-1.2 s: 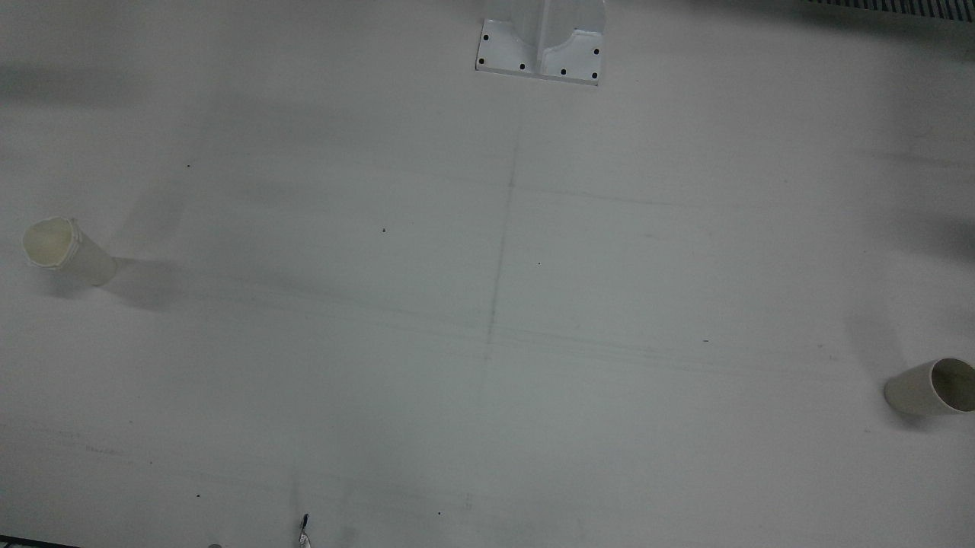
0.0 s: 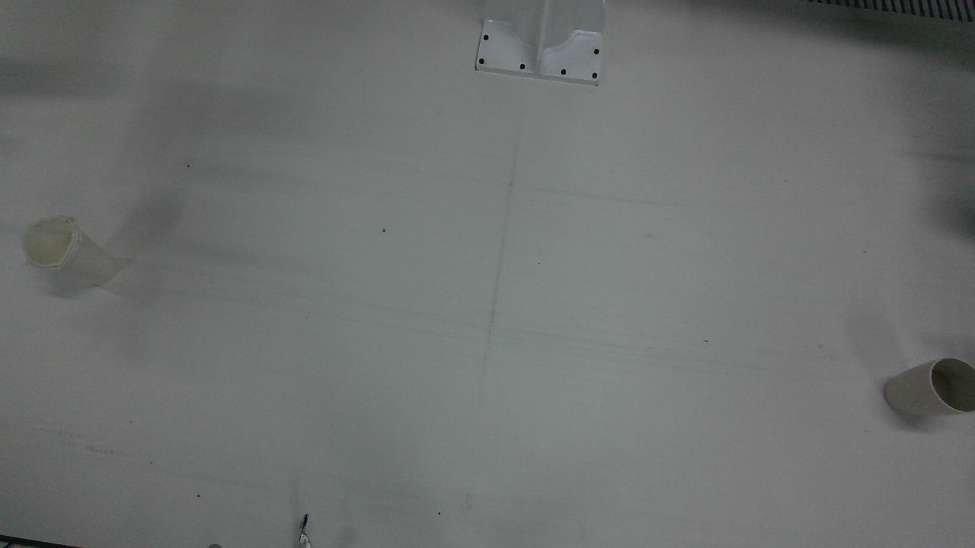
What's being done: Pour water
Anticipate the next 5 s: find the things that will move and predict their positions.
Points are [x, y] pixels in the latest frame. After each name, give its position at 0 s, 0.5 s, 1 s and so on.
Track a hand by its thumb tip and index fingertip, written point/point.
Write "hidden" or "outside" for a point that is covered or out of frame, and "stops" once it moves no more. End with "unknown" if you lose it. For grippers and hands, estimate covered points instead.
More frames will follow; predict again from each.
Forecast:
crumpled white paper cup: [70, 253] [70, 253] [70, 253] [70, 253] [70, 253] [70, 253] [70, 253] [70, 253] [75, 253] [95, 252] [115, 252]
smooth beige paper cup: [931, 388] [931, 388] [931, 388] [930, 386] [930, 385] [930, 384] [918, 378] [892, 358] [874, 344] [879, 345] [883, 345]
right robot hand: outside outside [947, 321]/[972, 450] [911, 331]/[949, 458] [883, 341]/[929, 448] [881, 352]/[918, 406] [867, 354]/[906, 401] [841, 339]/[876, 382] [822, 329]/[856, 369] [826, 329]/[862, 370] [830, 330]/[867, 371]

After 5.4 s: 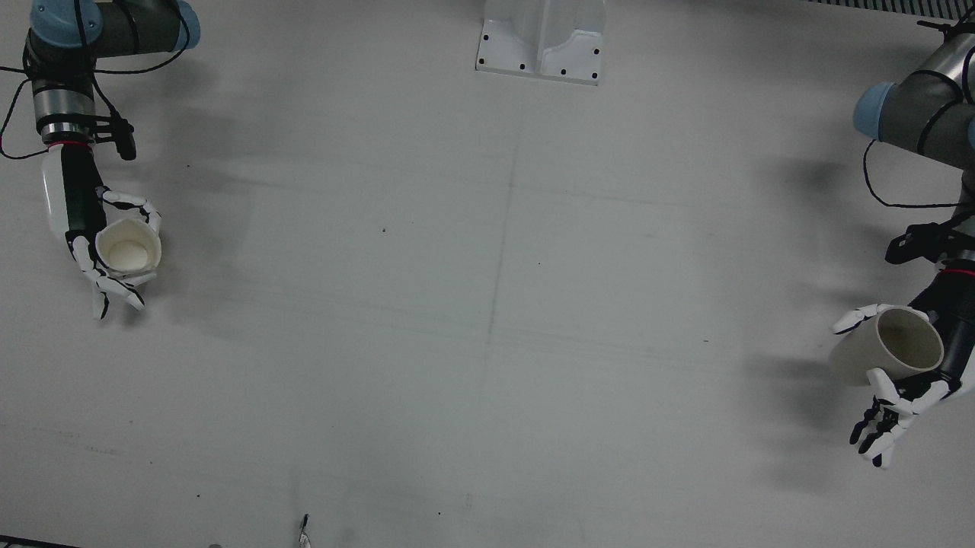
crumpled white paper cup: [129, 251] [145, 229] [160, 206] [267, 179] [385, 152] [293, 125] [143, 98] [26, 76] hidden hidden [2, 253]
smooth beige paper cup: [887, 346] [790, 325] [694, 305] [590, 276] [484, 247] [505, 260] [561, 285] [631, 313] [757, 356] [855, 388] [901, 400]
left robot hand: [155, 231]/[142, 304] [176, 226]/[165, 294] [197, 221]/[188, 284] [297, 198]/[324, 261] [406, 173]/[472, 235] [320, 145]/[368, 195] [181, 117]/[196, 151] [72, 94]/[59, 116] outside outside outside
right robot hand: [833, 330]/[871, 371] [746, 309]/[770, 347] [658, 287]/[669, 322] [565, 256]/[562, 291] [471, 224]/[454, 259] [488, 238]/[476, 274] [535, 263]/[533, 301] [598, 292]/[605, 332] [715, 335]/[733, 378] [807, 368]/[834, 412] [852, 381]/[882, 424]

